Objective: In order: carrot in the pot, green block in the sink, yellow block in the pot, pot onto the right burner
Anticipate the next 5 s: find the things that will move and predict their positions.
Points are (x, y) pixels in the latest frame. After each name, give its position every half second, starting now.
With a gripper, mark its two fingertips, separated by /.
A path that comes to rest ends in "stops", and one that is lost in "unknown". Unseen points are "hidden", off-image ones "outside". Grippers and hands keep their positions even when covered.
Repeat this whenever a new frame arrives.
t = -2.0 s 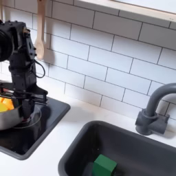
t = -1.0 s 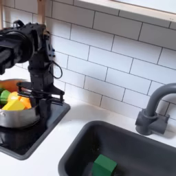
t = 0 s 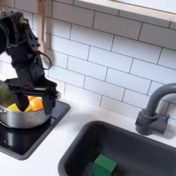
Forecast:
gripper: (35, 110)/(56, 112) (22, 91)/(44, 93) (8, 111)/(16, 112) outside outside outside outside outside outside outside outside

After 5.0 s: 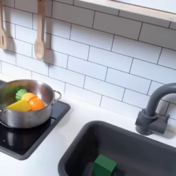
gripper: outside outside outside/(11, 127) outside outside (3, 88)/(3, 88) (0, 86)/(9, 85) (1, 85)/(8, 84) (4, 63)/(4, 63) (4, 44)/(4, 44) (4, 13)/(4, 13)

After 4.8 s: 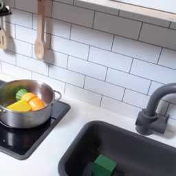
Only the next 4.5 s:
gripper: (4, 23)/(4, 23) (5, 4)/(5, 4) outside outside outside outside outside outside outside (6, 1)/outside

